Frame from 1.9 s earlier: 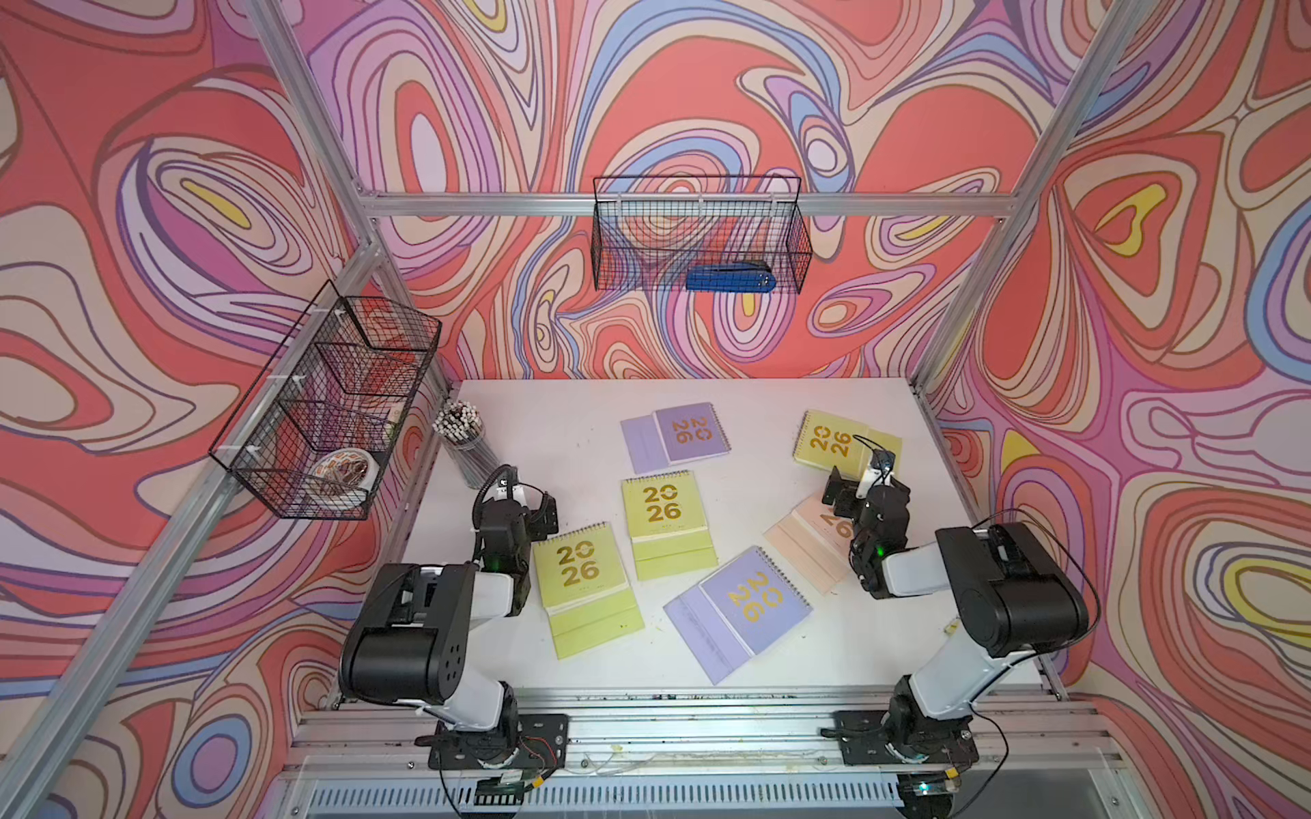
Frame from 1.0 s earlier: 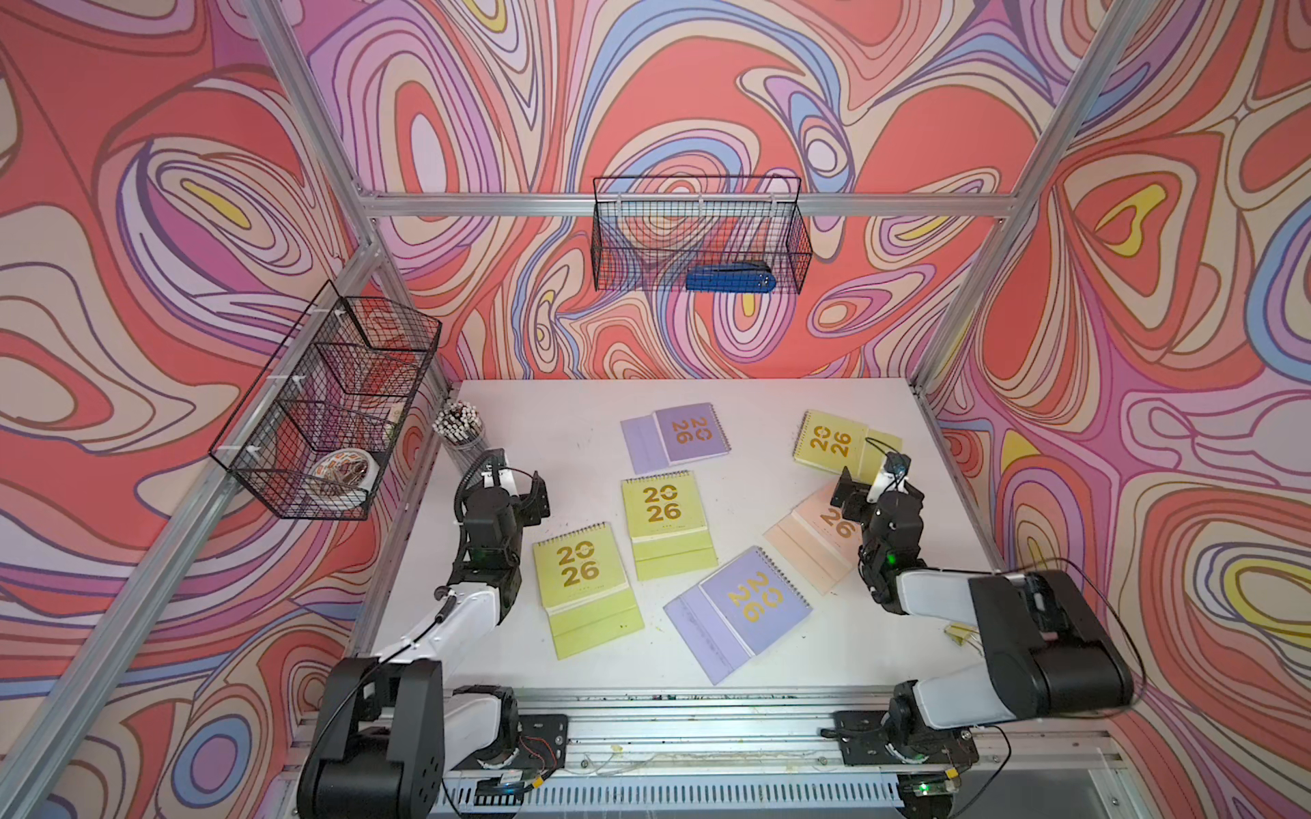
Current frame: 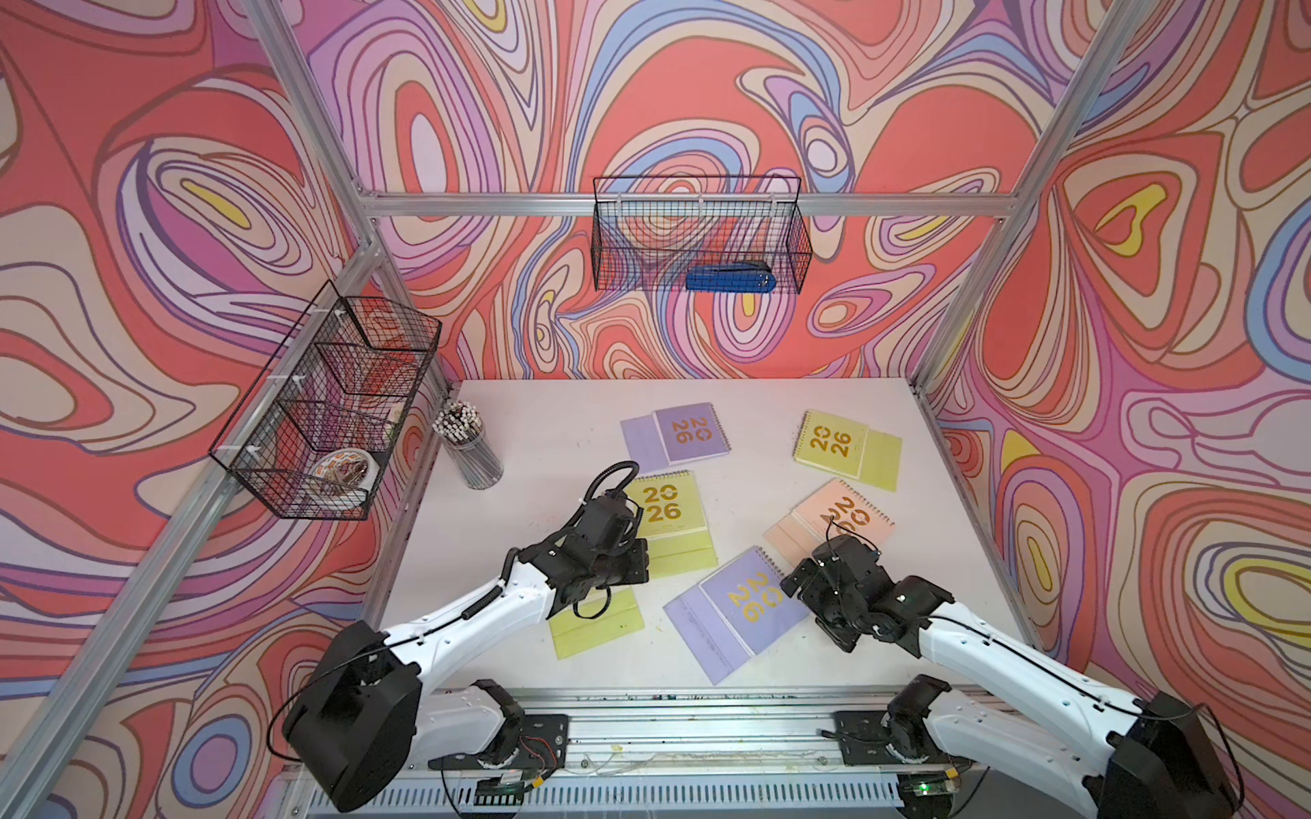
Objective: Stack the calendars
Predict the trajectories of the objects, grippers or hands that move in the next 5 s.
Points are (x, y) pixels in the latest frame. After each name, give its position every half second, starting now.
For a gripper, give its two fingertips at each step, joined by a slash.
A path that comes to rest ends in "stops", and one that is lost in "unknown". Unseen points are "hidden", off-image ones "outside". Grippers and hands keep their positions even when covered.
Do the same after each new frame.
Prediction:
purple 2026 calendar: (737, 612) (737, 612) (737, 612) (737, 612) (737, 610) (747, 599) (753, 592) (746, 553) (700, 511) (674, 510) (670, 514)
robot's left gripper: (644, 560)/(647, 559) (689, 569)/(689, 569) (720, 569)/(720, 569) (720, 570)/(720, 570) (720, 569)/(721, 569) (722, 569)/(723, 569) (721, 569)/(721, 569) (688, 514)/(688, 514) (625, 507)/(626, 507) (616, 520)/(616, 520) (614, 519)/(614, 519)
robot's right gripper: (784, 583)/(823, 622) (779, 594)/(812, 638) (768, 596)/(798, 641) (756, 590)/(781, 636) (752, 586)/(775, 630) (768, 576)/(781, 599) (778, 580)/(781, 585) (770, 538)/(775, 541) (715, 488)/(719, 490) (686, 484)/(689, 485) (683, 490)/(685, 492)

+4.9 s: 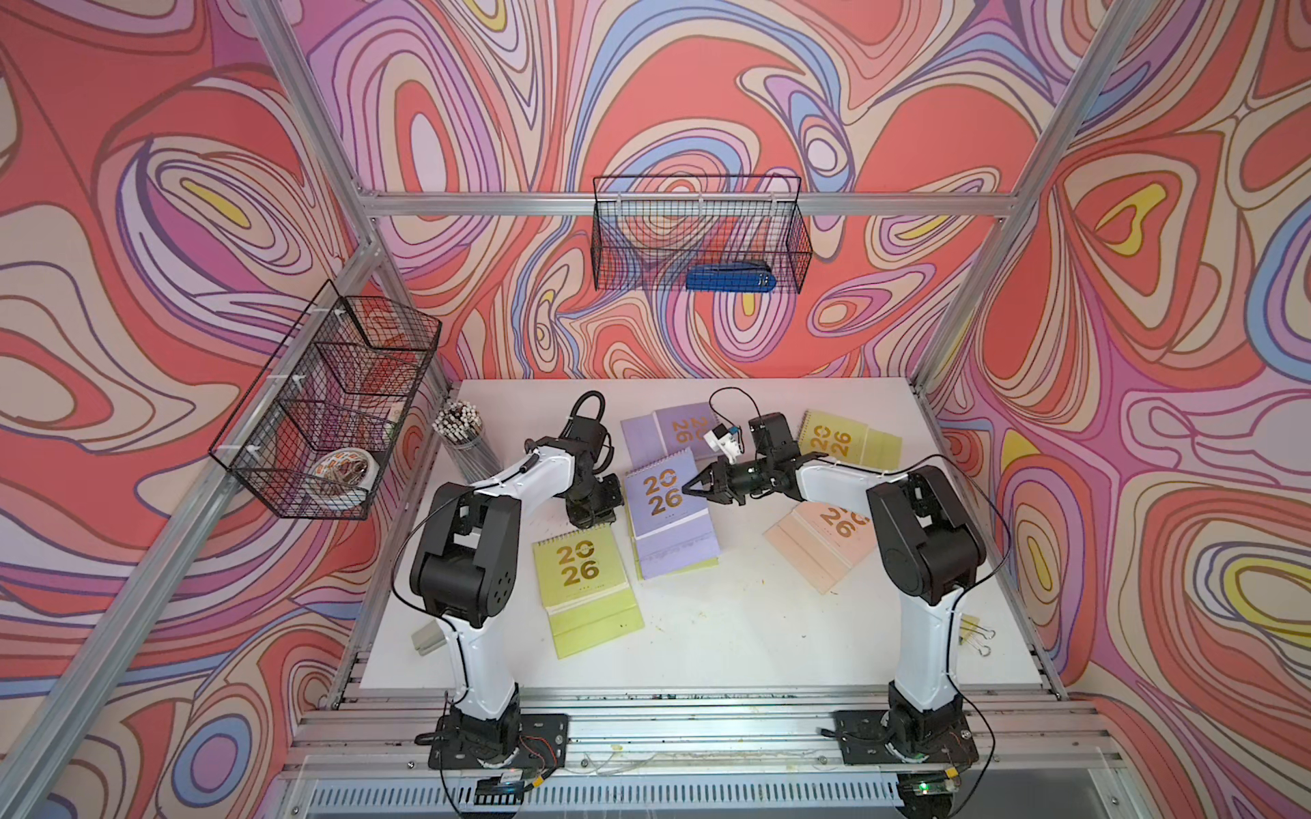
robot's left gripper: (614, 519)/(614, 519) (618, 516)/(618, 516) (619, 517)/(619, 517) (620, 514)/(621, 514) (622, 512)/(622, 512) (627, 509)/(627, 509) (639, 512)/(640, 512) (655, 480)/(656, 480) (727, 485)/(727, 485) (765, 481)/(765, 481) (793, 501)/(794, 501)
robot's right gripper: (684, 490)/(686, 492) (681, 494)/(683, 496) (681, 488)/(688, 494) (682, 489)/(699, 500) (684, 493)/(703, 504) (689, 482)/(717, 495) (707, 486)/(738, 502) (792, 482)/(825, 515) (833, 502)/(866, 542) (842, 514)/(874, 555) (855, 534)/(885, 577)

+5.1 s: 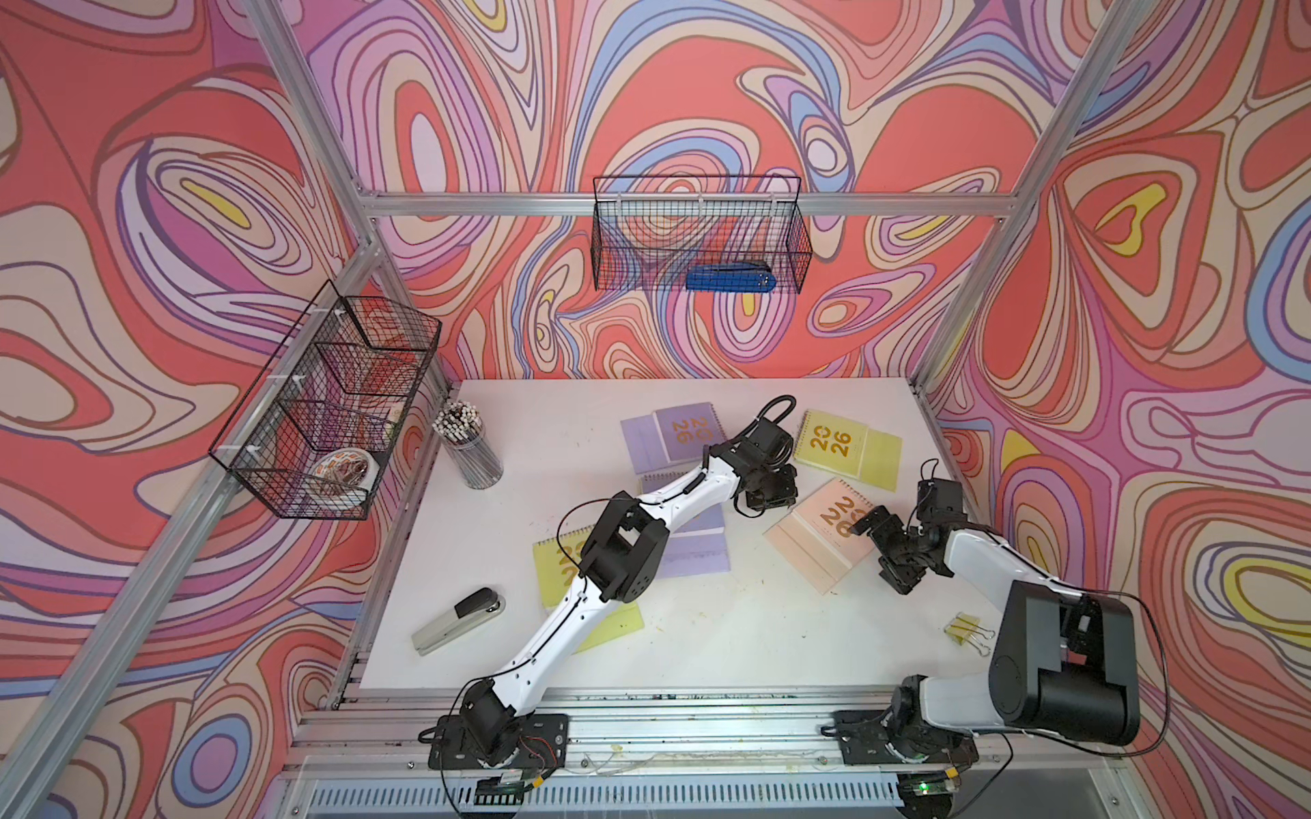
peach 2026 calendar: (830, 534) (822, 527) (816, 510) (826, 504) (829, 507) (827, 504) (805, 502) (734, 512) (696, 506) (687, 508) (682, 510)
robot's left gripper: (795, 501)/(795, 501) (797, 498)/(797, 498) (789, 490)/(789, 490) (798, 503)/(798, 502) (795, 503)/(796, 503) (777, 486)/(777, 486) (724, 492)/(724, 492) (657, 511)/(658, 511) (629, 520)/(630, 520) stops
robot's right gripper: (851, 531)/(880, 573) (837, 509)/(859, 547) (841, 485)/(853, 517) (843, 483)/(849, 502) (853, 503)/(855, 508) (863, 497)/(866, 501) (829, 495)/(831, 499) (754, 499)/(757, 502) (716, 493)/(718, 495) (702, 493)/(704, 496) (700, 498)/(702, 501)

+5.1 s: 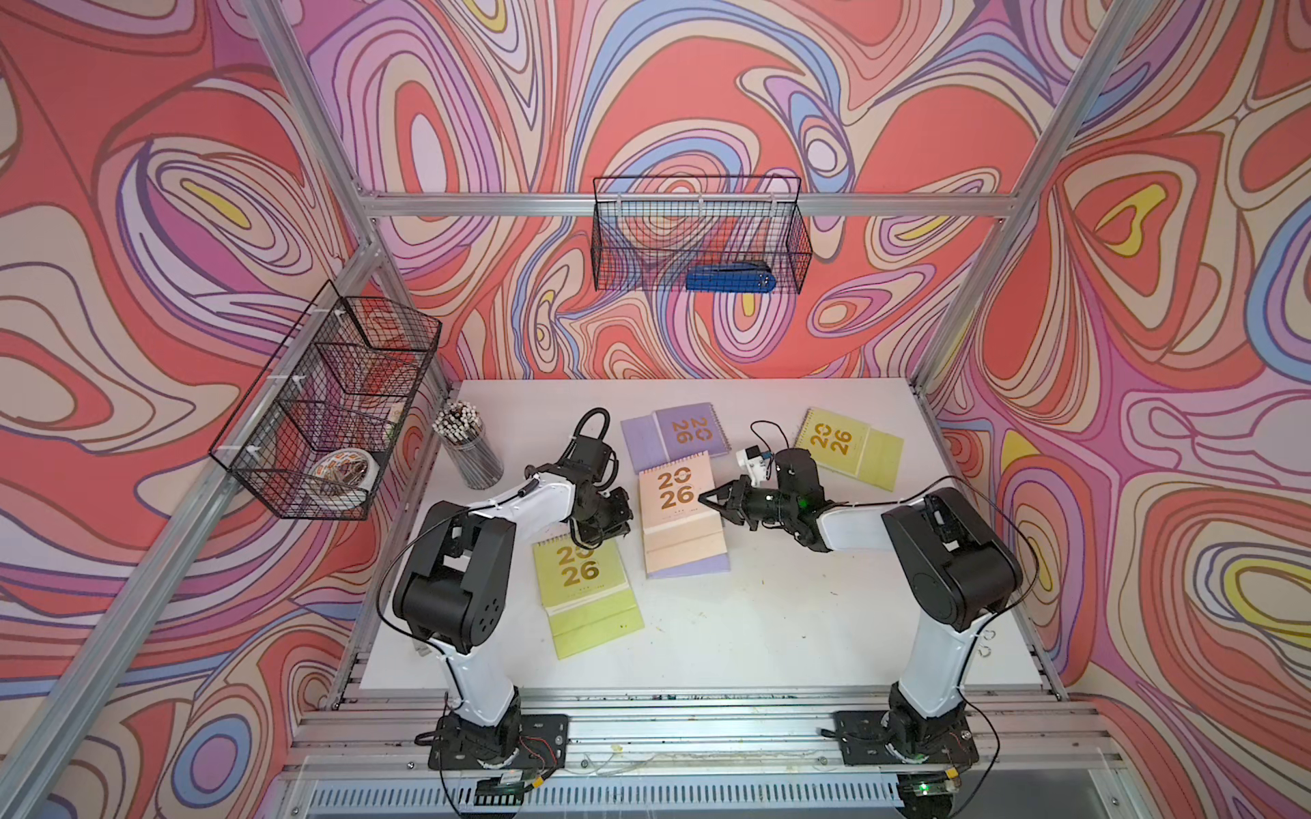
robot's left gripper: (628, 529)/(628, 529) (631, 529)/(631, 529) (631, 529)/(631, 528) (631, 529)/(631, 528) (625, 527)/(625, 527) (589, 528)/(589, 528) (547, 574)/(548, 574) (521, 588)/(521, 588) (527, 591)/(528, 590) stops
robot's right gripper: (699, 498)/(701, 501) (700, 500)/(704, 504) (701, 501)/(710, 510) (699, 497)/(715, 511) (705, 494)/(729, 509) (693, 499)/(729, 510) (633, 524)/(673, 535) (600, 549)/(641, 558) (587, 562)/(628, 570) (586, 569)/(627, 576) (579, 570)/(614, 574)

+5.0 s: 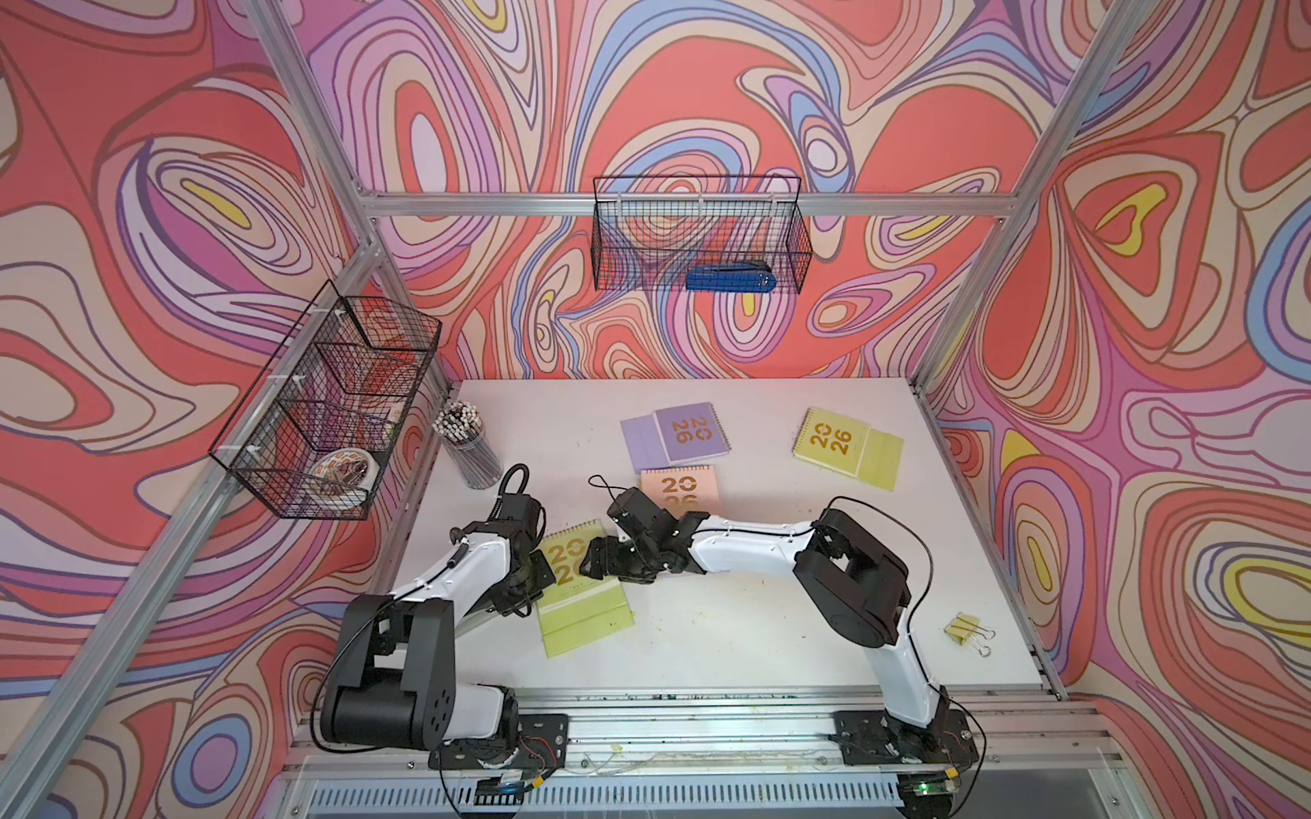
green 2026 calendar: (578, 586) (568, 571) (571, 571) (586, 559) (644, 513) (679, 498) (693, 490) (689, 499) (684, 507) stops
robot's left gripper: (532, 598)/(532, 598) (534, 598)/(535, 598) (537, 597)/(537, 597) (542, 565)/(542, 565) (565, 533)/(566, 533) (600, 511)/(600, 511) (617, 500)/(617, 500) (628, 511)/(628, 511) (632, 521)/(632, 521) stops
robot's right gripper: (579, 570)/(613, 574) (561, 552)/(578, 555) (577, 550)/(583, 551) (601, 538)/(606, 539) (671, 492)/(675, 495) (706, 481)/(709, 484) (717, 476)/(720, 479) (713, 484)/(715, 487) (710, 493)/(712, 496) stops

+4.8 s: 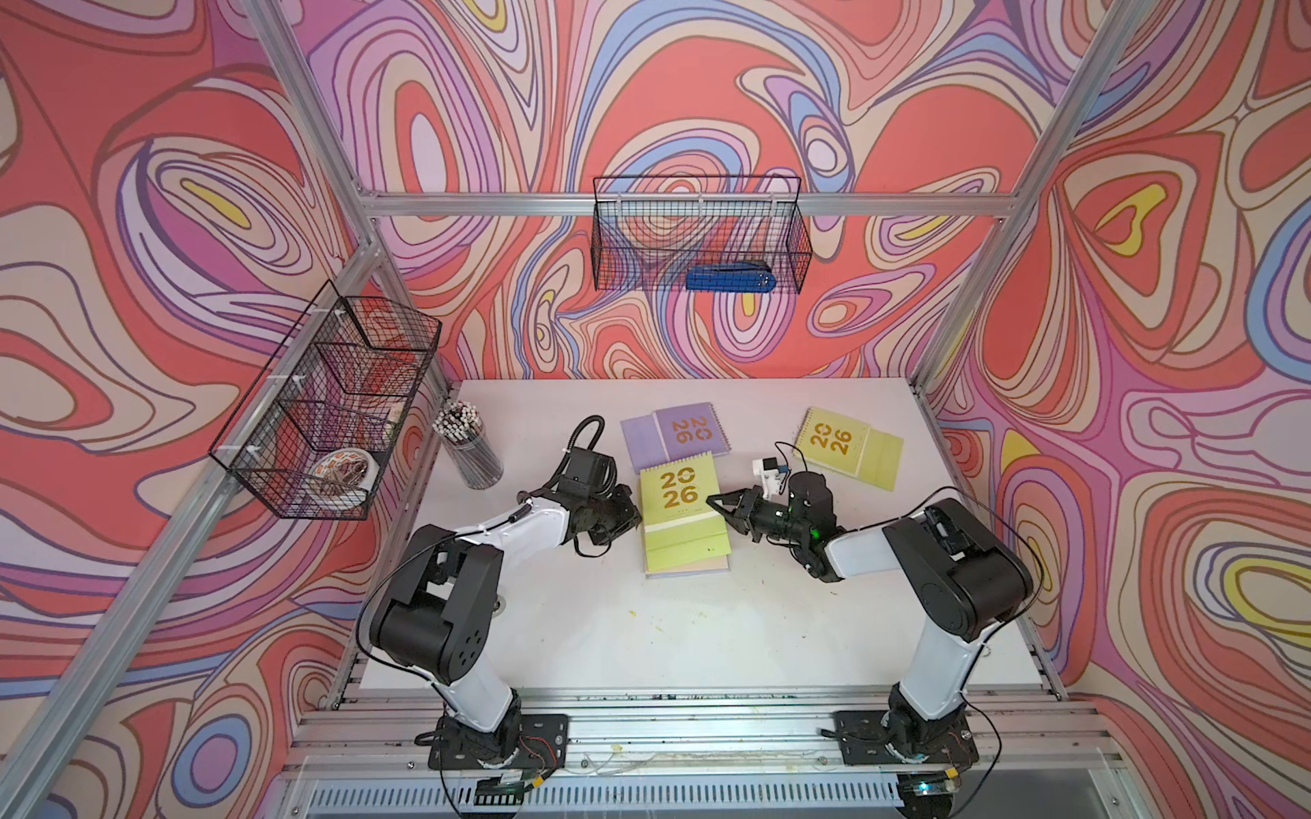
green 2026 calendar: (848, 448) (848, 448) (848, 448) (848, 448) (848, 448) (848, 448) (848, 448) (848, 448) (848, 448) (828, 465) (814, 473)
robot's left gripper: (640, 519)/(641, 519) (639, 519)/(640, 518) (639, 519)/(640, 518) (636, 520)/(636, 520) (631, 511)/(632, 510) (640, 506)/(640, 505) (667, 507)/(667, 507) (675, 505)/(675, 505) (679, 506)/(679, 506) (691, 500)/(691, 500) (717, 507)/(718, 507)
robot's right gripper: (709, 499)/(710, 502) (710, 508)/(713, 514) (708, 505)/(716, 515) (710, 497)/(725, 513) (724, 491)/(748, 508) (759, 477)/(790, 497) (803, 412)/(830, 438) (838, 384)/(858, 411) (850, 385)/(865, 415) (847, 420)/(862, 453) (841, 435)/(856, 468)

